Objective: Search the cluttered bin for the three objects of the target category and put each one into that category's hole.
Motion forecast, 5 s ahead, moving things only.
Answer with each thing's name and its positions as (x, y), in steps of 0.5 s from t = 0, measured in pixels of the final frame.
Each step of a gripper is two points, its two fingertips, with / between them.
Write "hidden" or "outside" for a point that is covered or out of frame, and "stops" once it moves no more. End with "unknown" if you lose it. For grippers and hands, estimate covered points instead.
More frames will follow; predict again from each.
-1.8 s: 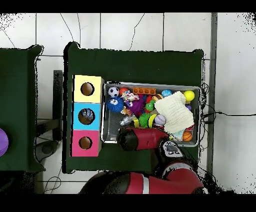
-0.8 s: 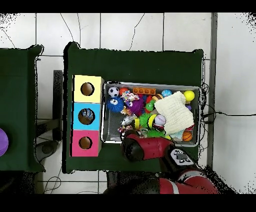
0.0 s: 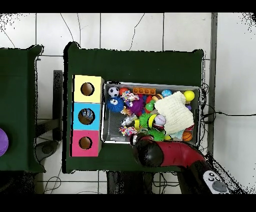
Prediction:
robot gripper: (132, 134)/(138, 136) (136, 131)/(139, 136) (144, 129)/(145, 135) (149, 128)/(151, 134) (146, 126)/(148, 132) (149, 126)/(151, 132) (160, 129)/(162, 134) (169, 130)/(171, 135) (175, 129)/(176, 135) (180, 127)/(181, 133) (179, 125)/(181, 132)

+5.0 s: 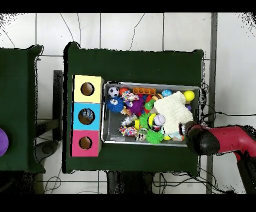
cream cloth: (174, 113) (172, 110) (172, 109) (172, 108) (171, 108) (169, 107) (164, 107) (157, 108) (150, 110) (144, 111) (135, 112)
light blue cloth: (175, 132) (168, 130) (167, 128) (167, 128) (166, 128) (163, 127) hidden hidden (157, 121) (149, 123) (141, 127)
green spiky ball: (155, 136) (155, 136) (155, 136) (155, 136) (155, 136) (154, 136) (152, 137) (148, 137) hidden hidden hidden
white baseball: (159, 120) (159, 120) (159, 120) (159, 120) (158, 120) (155, 119) (149, 116) (142, 116) (130, 116) (116, 116) (112, 115)
robot gripper: (179, 125)/(181, 132) (172, 125)/(175, 132) (171, 123)/(174, 130) (172, 122)/(175, 128) (170, 122)/(173, 128) (163, 122)/(166, 128) (152, 122)/(156, 128) (142, 123)/(146, 129) (137, 124)/(142, 130) (129, 126)/(135, 130) (120, 128)/(127, 131)

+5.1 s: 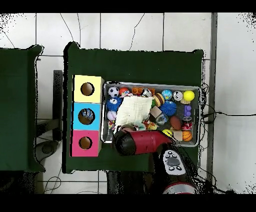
cream cloth: (133, 113) (128, 115) (126, 117) (126, 118) stops
light blue cloth: (139, 128) (135, 131) (136, 134) (137, 135) (140, 135) (142, 136) (144, 135) (143, 134) stops
robot gripper: (118, 128)/(125, 132) (111, 130)/(118, 132) (110, 133)/(118, 134) (110, 134)/(118, 136) (112, 135)/(120, 136) (115, 137)/(123, 137) (122, 137)/(128, 138) (130, 138)/(135, 140) (132, 139)/(136, 141) (144, 145)/(149, 147) (156, 148)/(160, 149)

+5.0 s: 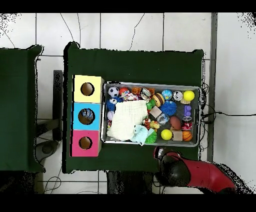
green spiky ball: (149, 136) (149, 136) (149, 136) (148, 136) (149, 136) (153, 134) (154, 133) stops
robot gripper: (156, 148)/(160, 149) (157, 144)/(162, 146) (154, 139)/(161, 141) (152, 137)/(159, 138) (154, 134)/(163, 134) (157, 130)/(170, 130) (161, 129)/(176, 130) (162, 129)/(176, 130) stops

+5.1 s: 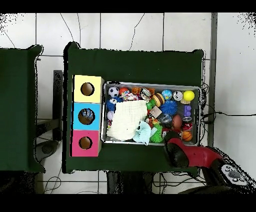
clear crumpled plastic ball: (165, 119) (165, 120) (165, 120) (165, 120) (165, 120) (165, 120) (166, 119) (166, 119) (167, 117) (169, 118) (172, 119)
brown toy football: (177, 122) (177, 122) (177, 122) (177, 122) (177, 122) (177, 122) (177, 122) (177, 122) (177, 122) (179, 123) (183, 122)
robot gripper: (163, 129)/(175, 130) (164, 130)/(173, 131) (162, 130)/(170, 131) (158, 130)/(166, 130) (158, 130)/(166, 130) (159, 129)/(167, 130) (157, 125)/(167, 126) (155, 122)/(168, 122) (154, 121)/(170, 121) (159, 120)/(175, 121) (166, 119)/(179, 121)

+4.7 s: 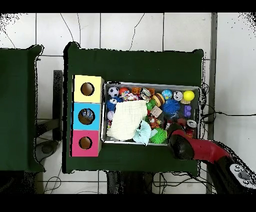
clear crumpled plastic ball: (171, 119) (172, 120) (172, 120) (171, 120) (170, 119) (166, 118) (162, 116) (159, 115) (155, 115) (150, 116) (145, 116)
brown toy football: (181, 124) (184, 122) stops
robot gripper: (164, 119)/(179, 120) (167, 119)/(179, 122) (166, 119)/(178, 123) (165, 118)/(176, 123) (165, 118)/(175, 123) (162, 117)/(171, 122) (158, 115)/(166, 121) (154, 114)/(162, 120) (151, 114)/(158, 120) (145, 115)/(152, 120) (139, 114)/(146, 120)

